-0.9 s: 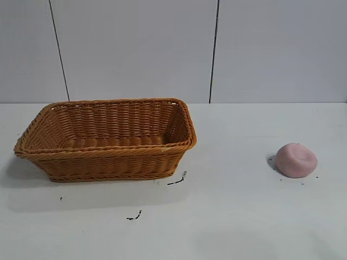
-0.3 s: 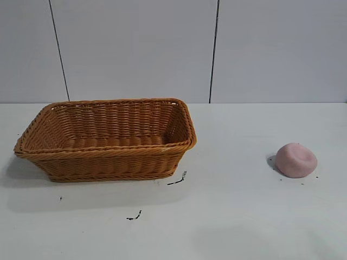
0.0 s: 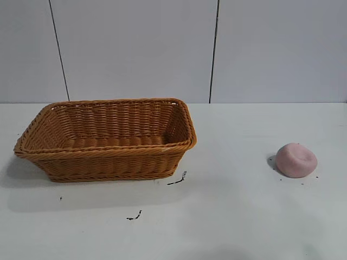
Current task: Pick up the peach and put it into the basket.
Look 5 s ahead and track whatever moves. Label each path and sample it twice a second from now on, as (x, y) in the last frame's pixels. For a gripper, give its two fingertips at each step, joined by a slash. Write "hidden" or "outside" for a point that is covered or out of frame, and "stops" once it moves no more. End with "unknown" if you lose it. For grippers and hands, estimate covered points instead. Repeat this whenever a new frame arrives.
pink peach: (296, 160) (296, 160) (296, 160) (296, 160) (297, 159) (303, 128) (295, 60) (203, 44) (134, 98) (125, 135) (119, 145)
black robot gripper: outside (317, 84)/(346, 87) (301, 107)/(338, 109) (272, 147)/(323, 149) (279, 159)/(312, 156) (291, 130)/(314, 122) (283, 62)/(305, 54) (192, 45)/(213, 36) (124, 101)/(143, 92) (106, 134)/(134, 127) (99, 89)/(144, 83)

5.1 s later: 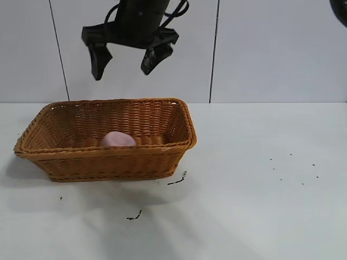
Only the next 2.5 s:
black robot gripper: (98, 80)/(146, 74) (200, 63)/(242, 62) (267, 45)/(312, 49) (285, 24)/(337, 29) outside outside

